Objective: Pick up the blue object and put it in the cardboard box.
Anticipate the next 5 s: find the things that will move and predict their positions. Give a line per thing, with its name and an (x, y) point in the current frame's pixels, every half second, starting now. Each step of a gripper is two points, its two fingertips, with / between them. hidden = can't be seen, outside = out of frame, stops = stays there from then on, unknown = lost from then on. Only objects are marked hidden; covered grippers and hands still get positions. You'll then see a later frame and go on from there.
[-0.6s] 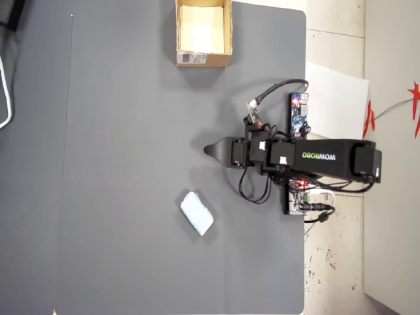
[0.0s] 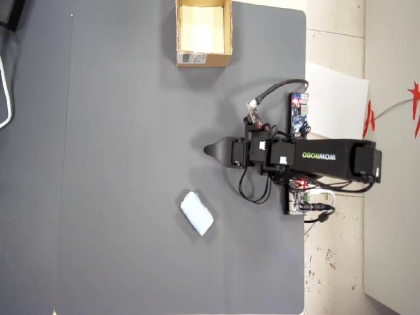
light blue sponge-like pad: (197, 213) (197, 213) (197, 213) (197, 213) (197, 213) (197, 213) (198, 212) (197, 208) (192, 186) (199, 130) (204, 59)
black robot gripper: (204, 150)/(207, 151) (204, 150)/(207, 151) (204, 150)/(207, 151) (205, 171)/(207, 171) (212, 207)/(214, 196) (203, 227)/(211, 205) (192, 221)/(204, 207) (186, 214)/(197, 205) (181, 183)/(189, 182) (195, 117)/(197, 125) (208, 40)/(206, 56)

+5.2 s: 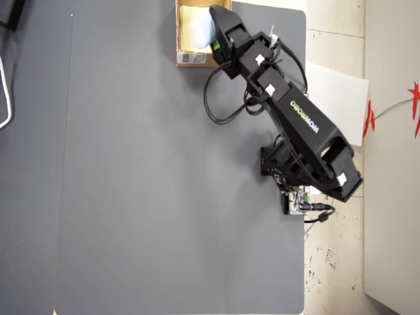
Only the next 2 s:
light blue sponge-like pad: (205, 29) (207, 21) (208, 12) stops
black robot gripper: (211, 7)/(208, 26) (201, 34)/(199, 47) (191, 62)/(191, 67) (195, 102)/(196, 105) (202, 146)/(204, 147)

